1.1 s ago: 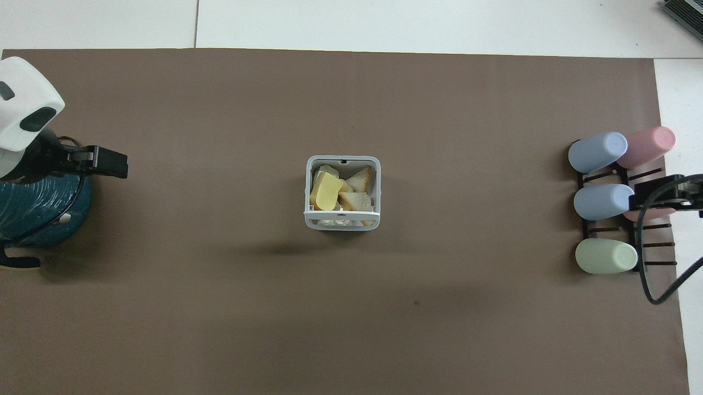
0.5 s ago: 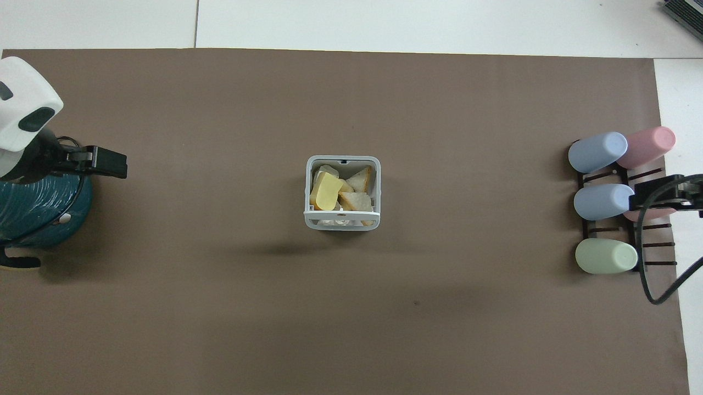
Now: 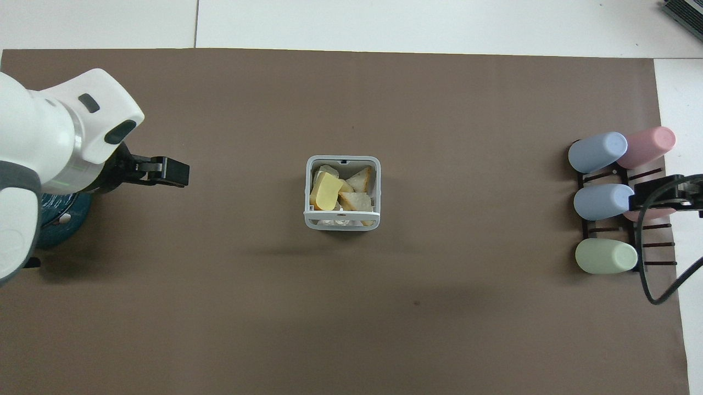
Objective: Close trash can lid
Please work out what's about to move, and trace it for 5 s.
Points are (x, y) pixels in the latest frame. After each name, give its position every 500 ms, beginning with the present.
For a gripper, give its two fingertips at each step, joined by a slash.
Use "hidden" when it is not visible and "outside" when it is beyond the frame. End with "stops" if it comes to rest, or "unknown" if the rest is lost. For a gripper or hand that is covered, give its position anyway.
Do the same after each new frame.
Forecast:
white trash can lid: (343, 218) (343, 218) (343, 218) (343, 218) (343, 212) (343, 200) (343, 193) stops
left gripper: (188, 179)/(188, 172) (284, 214)/(284, 208) (331, 235)/(330, 229) (351, 228)/(350, 222) (357, 216)/(356, 210) (364, 193)/(362, 187) (361, 180)/(358, 175) (361, 179)/(358, 173) (361, 178)/(358, 173) (362, 175)/(358, 169) (361, 169)/(357, 163)

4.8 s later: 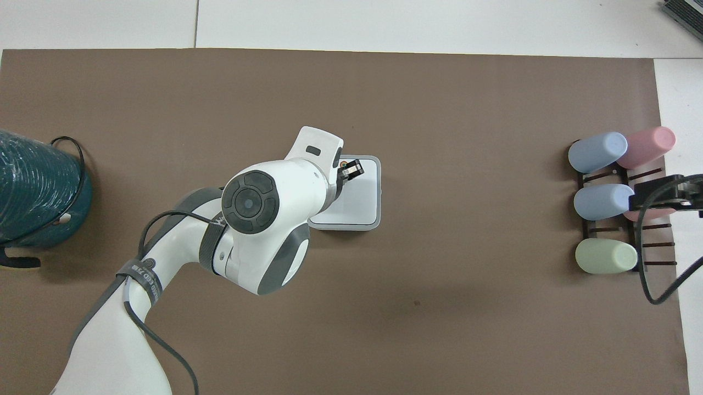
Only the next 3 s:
left gripper: (362, 171)/(359, 166) (357, 165)/(354, 159) (308, 148)/(304, 141) (210, 150)/(209, 144) (132, 166)/(133, 159) (139, 170)/(140, 164) (138, 171)/(139, 165)

